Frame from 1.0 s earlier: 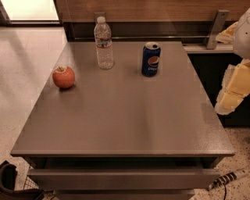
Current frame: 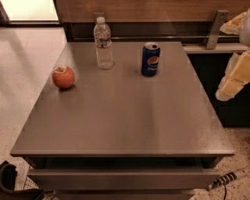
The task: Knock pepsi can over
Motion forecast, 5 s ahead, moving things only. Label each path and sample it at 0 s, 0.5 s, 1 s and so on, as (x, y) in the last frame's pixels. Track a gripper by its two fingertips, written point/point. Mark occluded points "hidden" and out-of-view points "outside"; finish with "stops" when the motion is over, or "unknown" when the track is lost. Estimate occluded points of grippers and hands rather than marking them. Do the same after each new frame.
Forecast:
blue pepsi can: (151, 59) (151, 59) (151, 59) (151, 59) (151, 59) (151, 59) (151, 59) (150, 59) (148, 59) (147, 59) (149, 54)
robot gripper: (220, 97)/(221, 29) (198, 78)/(208, 26) (173, 64)/(191, 26) (170, 65)/(189, 29) (161, 69)/(179, 39) (154, 71)/(169, 44) (148, 71)/(159, 47) (146, 65)/(153, 52) (145, 63)/(151, 53) (143, 63)/(149, 53) (145, 59)/(149, 48)

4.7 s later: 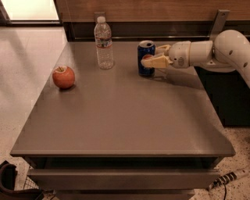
blue pepsi can: (146, 58) (150, 52) (154, 51) (158, 54) (158, 59) (157, 65) (155, 71) (155, 71) (155, 71) stops
robot gripper: (143, 62)/(148, 52) (146, 57)/(150, 46) (150, 57)/(152, 46) (154, 59)/(155, 49) (154, 64)/(156, 54) (154, 70)/(155, 60) (153, 77)/(154, 66) (153, 77)/(154, 66) (153, 78)/(154, 65) (153, 80)/(154, 63) (153, 84)/(155, 61)

